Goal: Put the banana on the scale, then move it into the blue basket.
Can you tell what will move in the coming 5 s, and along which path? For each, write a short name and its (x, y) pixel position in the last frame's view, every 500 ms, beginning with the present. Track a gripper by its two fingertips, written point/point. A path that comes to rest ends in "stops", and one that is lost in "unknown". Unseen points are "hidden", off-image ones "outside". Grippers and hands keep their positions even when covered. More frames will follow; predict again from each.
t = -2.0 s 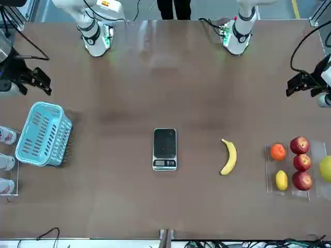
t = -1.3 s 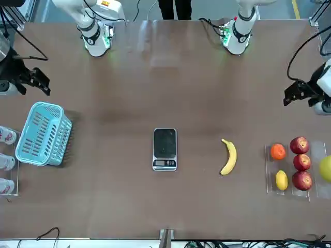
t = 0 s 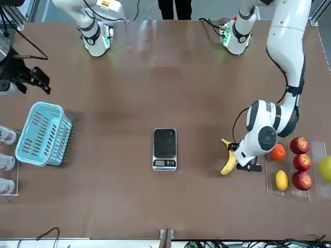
yellow banana: (231, 157) (231, 157) (231, 157) (225, 154) (198, 146) (177, 144) (165, 145) stops
left gripper: (49, 94)/(50, 89) (49, 94)/(50, 89) (49, 94)/(50, 89) (50, 94)/(51, 89) (50, 94)/(51, 89) (50, 94)/(51, 90) (49, 95)/(50, 90) (49, 95)/(50, 90) (50, 95)/(51, 91) (66, 98)/(68, 93) (122, 123)/(125, 117)
right gripper: (231, 158)/(241, 161) (228, 158)/(238, 160) (229, 157)/(236, 159) (223, 155)/(231, 157) (196, 147)/(203, 149) (176, 145)/(183, 147) (163, 145)/(171, 147) (163, 144)/(171, 146) (162, 145)/(173, 147) (194, 148)/(205, 152) (256, 140)/(266, 144)

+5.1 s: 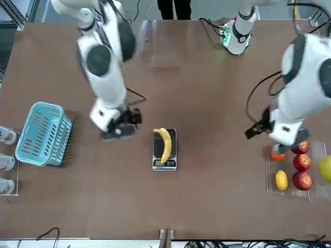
yellow banana: (165, 145) (165, 145) (165, 145) (165, 145) (166, 146) (163, 151) (119, 148) (61, 135) (41, 124) (42, 127) hidden
left gripper: (136, 130)/(139, 122) (158, 142)/(165, 136) (163, 143)/(174, 141) (163, 145)/(173, 143) (164, 146)/(172, 145) (161, 150)/(169, 149) (118, 147)/(126, 144) (60, 135)/(68, 132) (42, 128)/(49, 125) (45, 131)/(52, 127) (58, 135)/(63, 129)
right gripper: (270, 137)/(279, 142) (285, 109)/(286, 105) (284, 101)/(283, 96) stops

